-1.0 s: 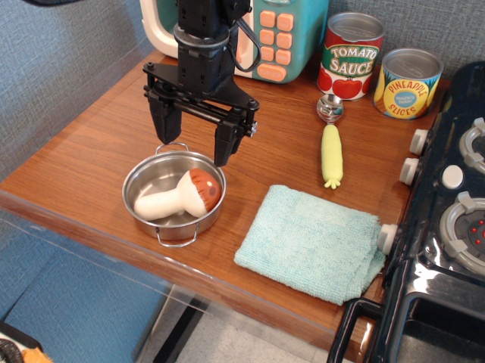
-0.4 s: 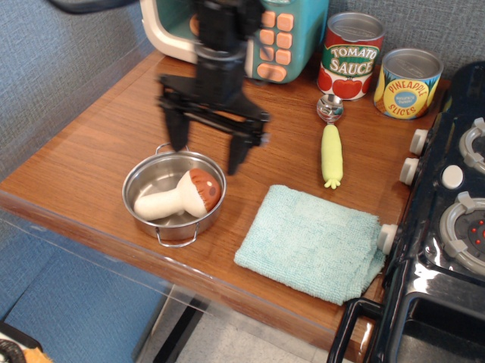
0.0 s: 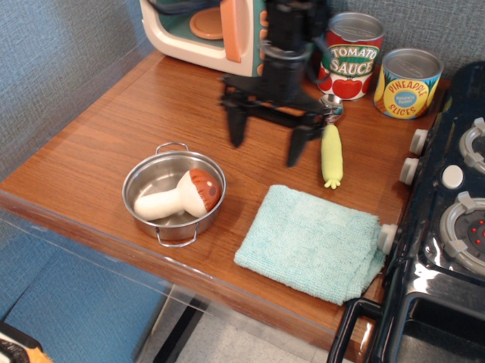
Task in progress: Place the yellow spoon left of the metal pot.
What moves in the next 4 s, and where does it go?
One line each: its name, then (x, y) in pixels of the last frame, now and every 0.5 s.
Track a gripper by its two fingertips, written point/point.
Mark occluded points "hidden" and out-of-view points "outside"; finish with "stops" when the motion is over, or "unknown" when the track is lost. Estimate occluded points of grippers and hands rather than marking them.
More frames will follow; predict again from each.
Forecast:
spoon with yellow handle: (331, 141) (331, 141) (331, 141) (322, 145) (268, 88) (141, 86) (78, 114) (80, 139) (83, 147)
black robot gripper: (236, 145)/(291, 165) (284, 145)/(338, 159) (305, 160)/(347, 167) (301, 166)/(330, 175) (247, 108)/(276, 116) (119, 102)/(143, 111) (53, 129)/(77, 138) (49, 144)/(75, 157) (40, 135)/(80, 155)

